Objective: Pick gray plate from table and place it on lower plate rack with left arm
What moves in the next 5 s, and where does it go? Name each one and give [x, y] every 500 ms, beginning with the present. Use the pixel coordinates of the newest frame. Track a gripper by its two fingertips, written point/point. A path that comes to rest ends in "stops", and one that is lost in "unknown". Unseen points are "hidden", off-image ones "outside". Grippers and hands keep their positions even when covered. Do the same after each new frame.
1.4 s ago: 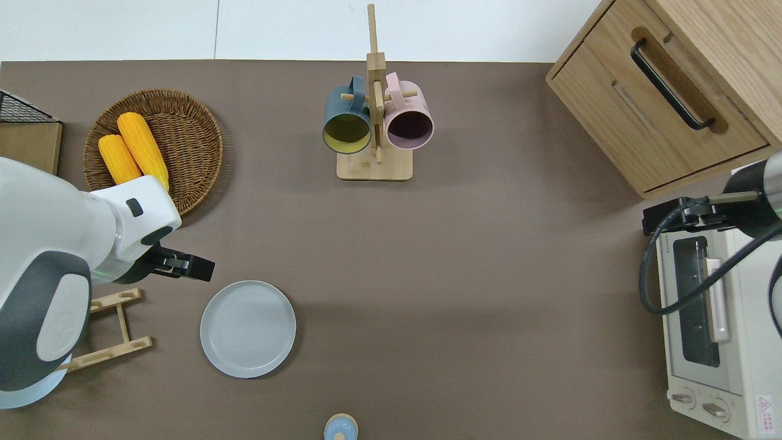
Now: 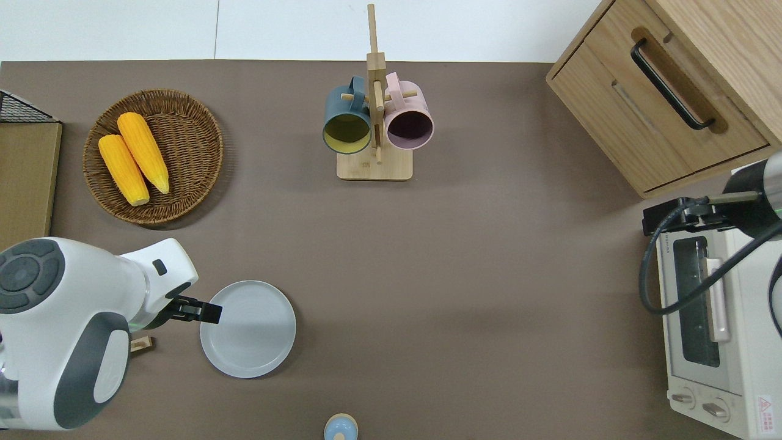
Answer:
robot's left gripper: [212, 315]/[162, 306] [220, 320]/[172, 313] [235, 330]/[189, 323] [235, 333]/[189, 326] [230, 334]/[184, 329] [231, 336]/[186, 332] [236, 337]/[192, 333] [235, 338]/[196, 334] [218, 334]/[213, 333] [218, 334]/[214, 334] [209, 332]/[205, 332]

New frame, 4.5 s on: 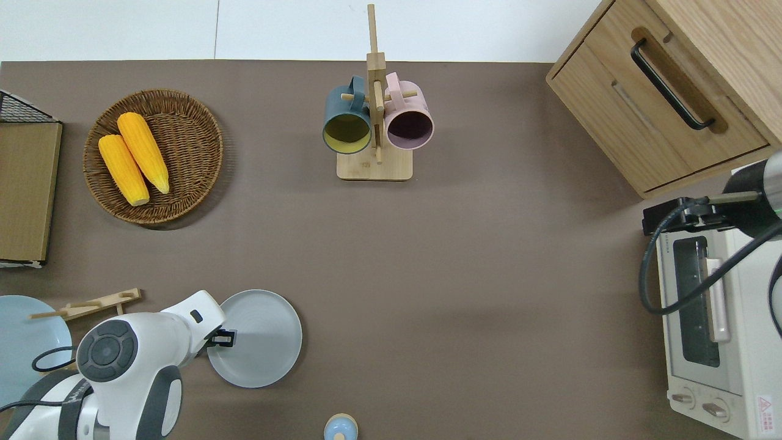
gray plate: [254, 339] [251, 335] [243, 332] [192, 344] [129, 356] hidden [63, 372] [75, 356] [82, 342] [81, 333] [84, 329]
robot's left gripper: [218, 334]/[214, 334] [209, 333]/[205, 333] [204, 331]/[200, 331] [133, 348]/[128, 348] [38, 375]/[31, 375] outside outside [25, 363]/[20, 364] [39, 349]/[34, 350] [36, 340]/[31, 341] [39, 336]/[33, 337]

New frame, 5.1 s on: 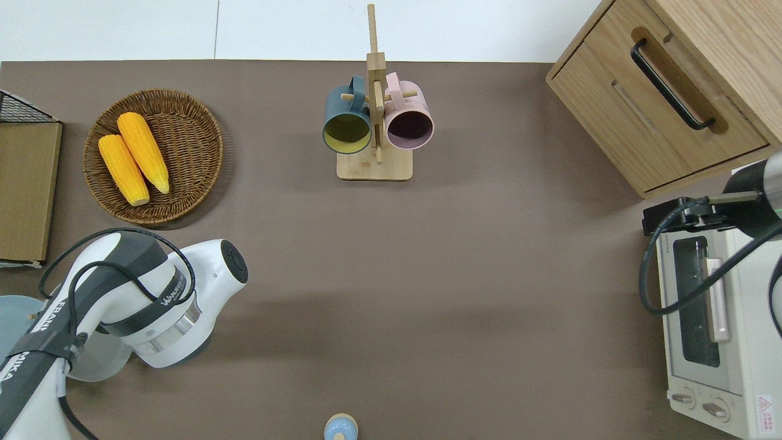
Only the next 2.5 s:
robot's left gripper: [39, 336]/[32, 337] [64, 330]/[13, 335] [81, 295]/[10, 298] [133, 279]/[58, 292] [184, 262]/[117, 270] [202, 242]/[143, 234]

